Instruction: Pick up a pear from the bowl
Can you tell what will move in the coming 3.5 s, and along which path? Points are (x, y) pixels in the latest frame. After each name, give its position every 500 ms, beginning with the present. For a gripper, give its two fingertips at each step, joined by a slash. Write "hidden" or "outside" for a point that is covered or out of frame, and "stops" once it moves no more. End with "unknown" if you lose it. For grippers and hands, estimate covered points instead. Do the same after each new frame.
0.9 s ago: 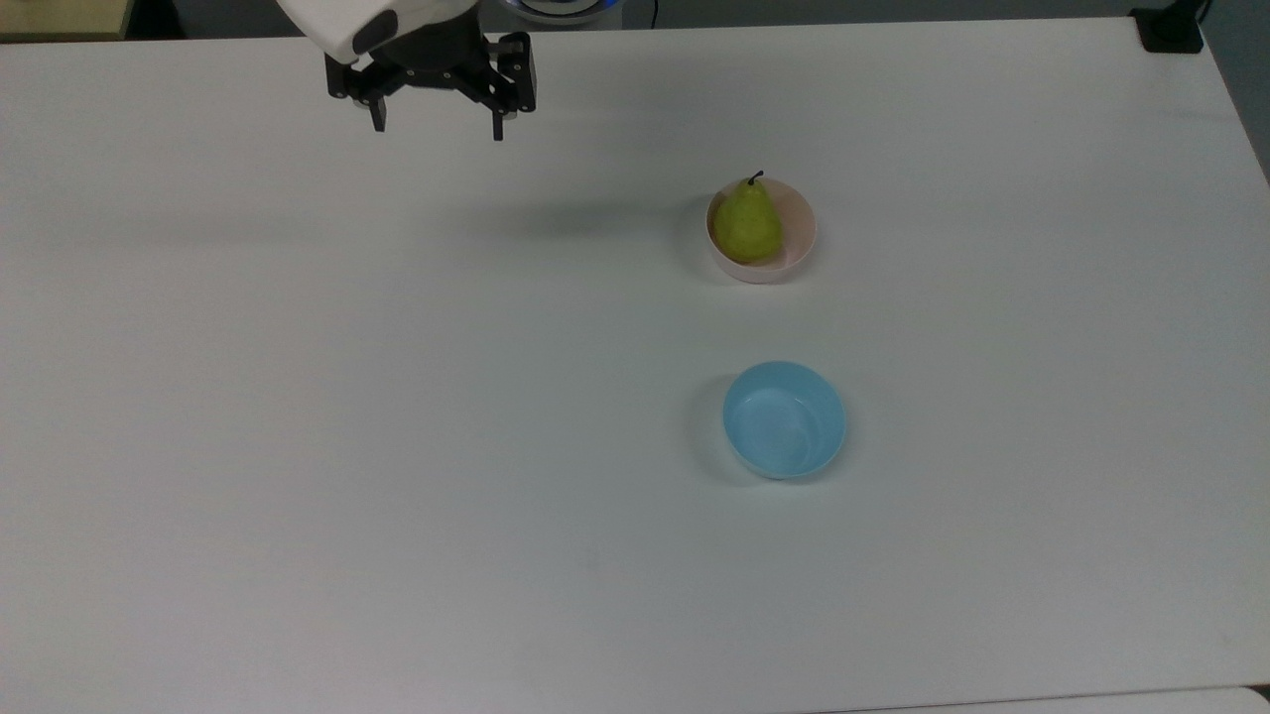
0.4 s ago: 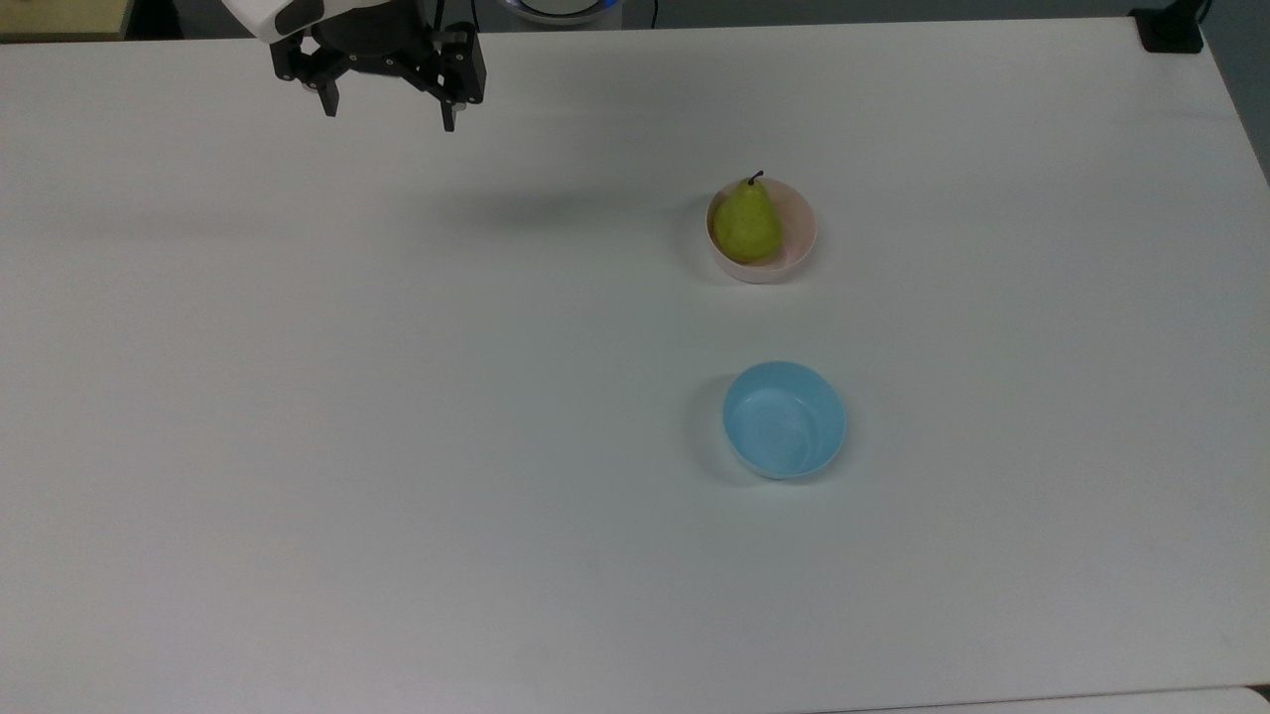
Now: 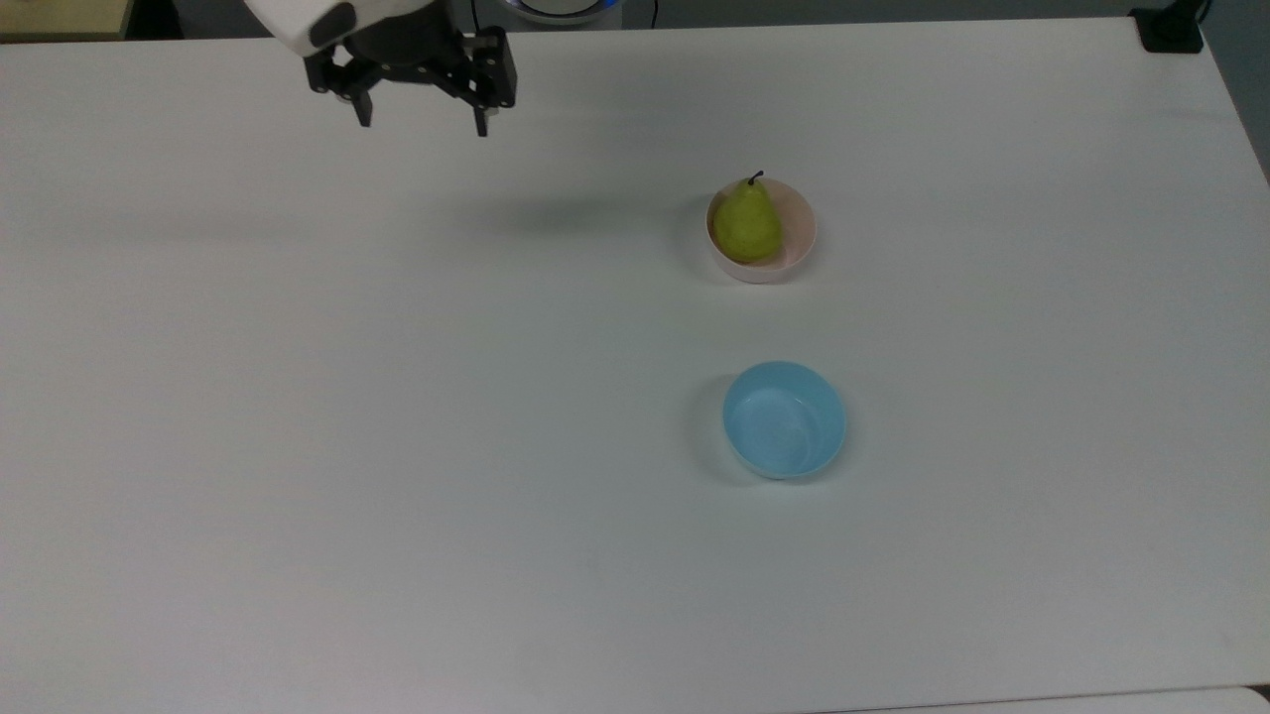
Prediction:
green pear: (748, 222) (748, 222) (748, 222) (748, 222) (715, 194) (605, 181) (544, 243) (540, 266)
gripper: (377, 124)/(482, 132) (587, 168)/(681, 152) (720, 213)/(792, 185) (727, 245)/(780, 221) (731, 226)/(781, 205) (566, 192)/(628, 178) (507, 257)/(566, 246) (492, 278)/(573, 266)

